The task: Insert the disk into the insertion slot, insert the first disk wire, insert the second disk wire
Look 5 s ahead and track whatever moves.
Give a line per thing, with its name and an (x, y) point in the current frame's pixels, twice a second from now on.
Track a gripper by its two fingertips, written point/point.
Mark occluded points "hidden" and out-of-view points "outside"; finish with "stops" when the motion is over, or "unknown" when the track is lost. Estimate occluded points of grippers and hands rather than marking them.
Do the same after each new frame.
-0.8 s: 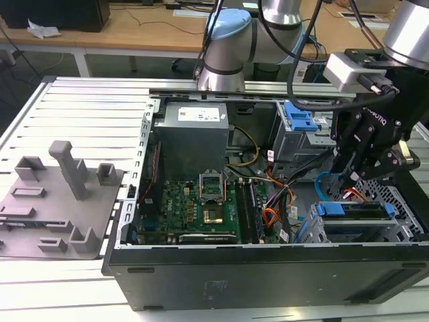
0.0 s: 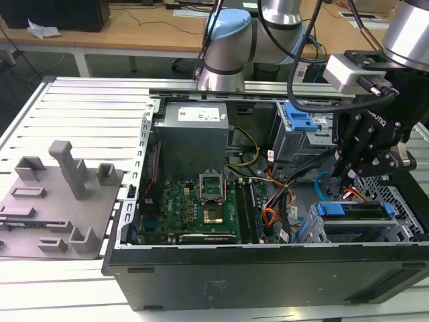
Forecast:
blue SATA data cable: (320, 182) (321, 182) (322, 181) (323, 180) (325, 181) (329, 182) (332, 184) (335, 184) stops
gripper: (338, 171)/(345, 180) (340, 174)/(343, 177) (341, 174)/(343, 177) (342, 174)/(344, 177) (343, 177)/(345, 180) (349, 189)/(351, 192) (356, 191)/(357, 194) (357, 194)/(359, 197) (357, 197)/(359, 201) (357, 198)/(359, 202) (358, 193)/(362, 201)

